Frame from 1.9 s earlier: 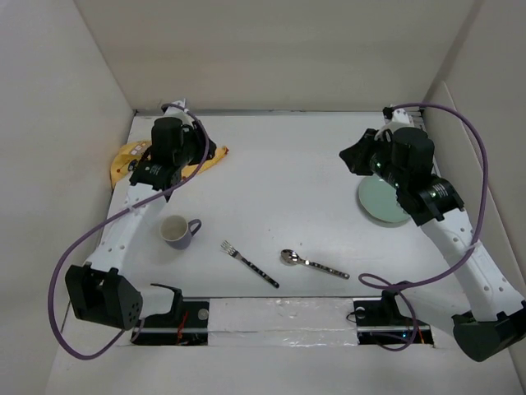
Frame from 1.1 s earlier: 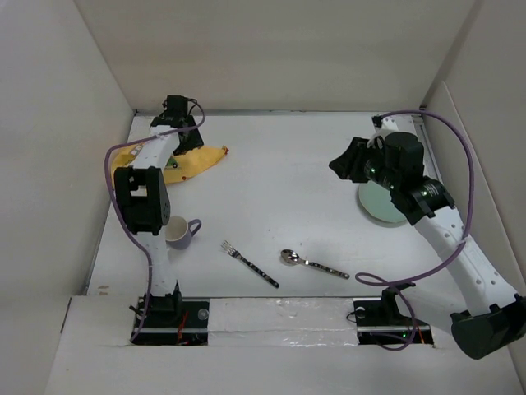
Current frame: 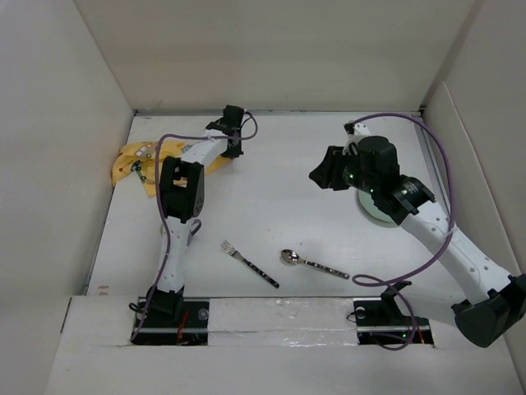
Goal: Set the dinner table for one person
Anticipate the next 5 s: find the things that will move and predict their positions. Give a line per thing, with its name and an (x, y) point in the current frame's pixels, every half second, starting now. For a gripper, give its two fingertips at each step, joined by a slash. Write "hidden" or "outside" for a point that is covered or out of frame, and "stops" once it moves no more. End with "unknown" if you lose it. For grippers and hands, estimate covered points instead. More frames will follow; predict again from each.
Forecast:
yellow placemat with cars: (168, 163) (251, 173) (272, 175) (274, 176) (275, 176) (269, 167) (259, 142) (258, 124) (271, 149) (272, 152) (273, 157)
robot's left gripper: (233, 157)/(235, 157) (297, 156)/(305, 160) (249, 163)/(252, 163) (241, 186)/(254, 181) (247, 184)/(256, 180) (250, 180)/(252, 179) (192, 51)/(194, 50) (198, 149)/(212, 145) (189, 174)/(206, 169) (185, 180)/(197, 176) (188, 188)/(190, 187)
robot's right gripper: (309, 174)/(319, 173) (332, 158)/(338, 159) (333, 175)/(333, 175) (335, 183)/(345, 189) (335, 191)/(343, 197) (335, 183)/(335, 183) (321, 67)/(321, 67) (322, 169)/(322, 169) (335, 193)/(335, 193) (337, 189)/(337, 189) (341, 187)/(341, 187)

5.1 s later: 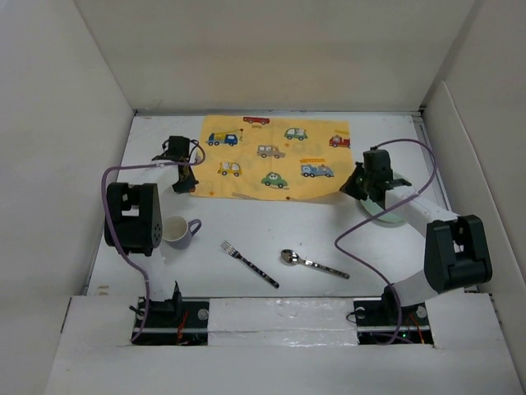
yellow placemat with cars: (274, 158) (274, 169) (275, 172) stops
green plate: (387, 196) (387, 196) (387, 196) (387, 196) (387, 191) (342, 160) (290, 144) (272, 164) (274, 171) stops
robot's left gripper: (187, 190)/(189, 190) (185, 202)/(187, 201) (180, 201)/(194, 196) (205, 172)/(208, 172) (213, 187)/(218, 185) (211, 185)/(219, 183) (207, 179)/(216, 176) (199, 180)/(208, 176) (195, 174)/(204, 170) (187, 148)/(190, 147) (184, 145)/(194, 142)
robot's right gripper: (342, 189)/(342, 189) (348, 202)/(348, 202) (345, 204)/(357, 212) (397, 214)/(402, 231) (397, 215)/(398, 217) (402, 180)/(402, 180) (303, 156)/(303, 156) (294, 170)/(294, 170) (294, 178)/(302, 186) (290, 171)/(290, 171) (216, 219)/(223, 212)

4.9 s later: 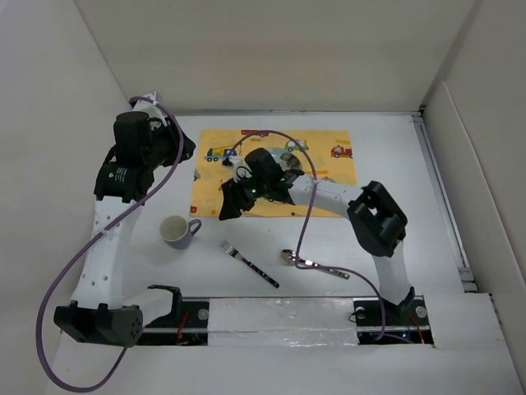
purple mug: (178, 232) (178, 232) (178, 232) (192, 210) (260, 160) (335, 129) (339, 134) (339, 139) stops
robot's left gripper: (183, 146)/(194, 143) (192, 149)/(201, 146) (190, 149)/(199, 147) (184, 149)/(193, 146) (191, 149)/(201, 147) (204, 179)/(213, 176) (225, 199)/(238, 198) (246, 232)/(259, 231) (248, 256)/(262, 254) (246, 271)/(264, 267) (260, 270)/(264, 269)
robot's right gripper: (220, 218)/(227, 211) (198, 226)/(204, 215) (189, 230)/(193, 221) (202, 235)/(203, 234) (279, 140)/(282, 140) (337, 142)/(339, 143) (339, 135)/(341, 136) (336, 141)/(347, 145) (342, 158)/(342, 158) (327, 226)/(333, 228) (318, 245)/(327, 247)

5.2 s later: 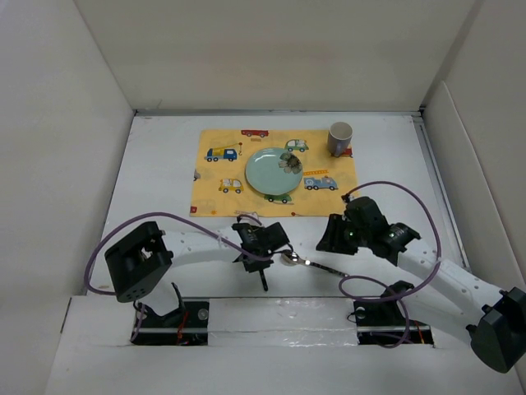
black-handled fork: (258, 260) (236, 200) (228, 160) (228, 165) stops
black-handled spoon: (314, 264) (314, 264) (314, 264) (314, 264) (314, 264) (312, 266) (310, 263) (311, 216) (312, 169) (312, 167) (313, 164)
robot's left gripper: (258, 267)/(262, 266) (216, 185)/(220, 184) (227, 165)/(230, 166) (226, 172)/(230, 172) (220, 170)/(231, 170) (217, 137)/(233, 135) (219, 161)/(234, 159) (219, 168)/(234, 166) (222, 176)/(237, 174) stops
robot's right gripper: (316, 248)/(326, 250) (319, 248)/(319, 248) (323, 247)/(323, 247) (317, 253)/(336, 257) (312, 265)/(332, 266) (310, 266)/(315, 266) (308, 262)/(308, 262) (313, 190)/(314, 190) (311, 165)/(312, 165) (315, 165)/(316, 165) (314, 162)/(315, 162)

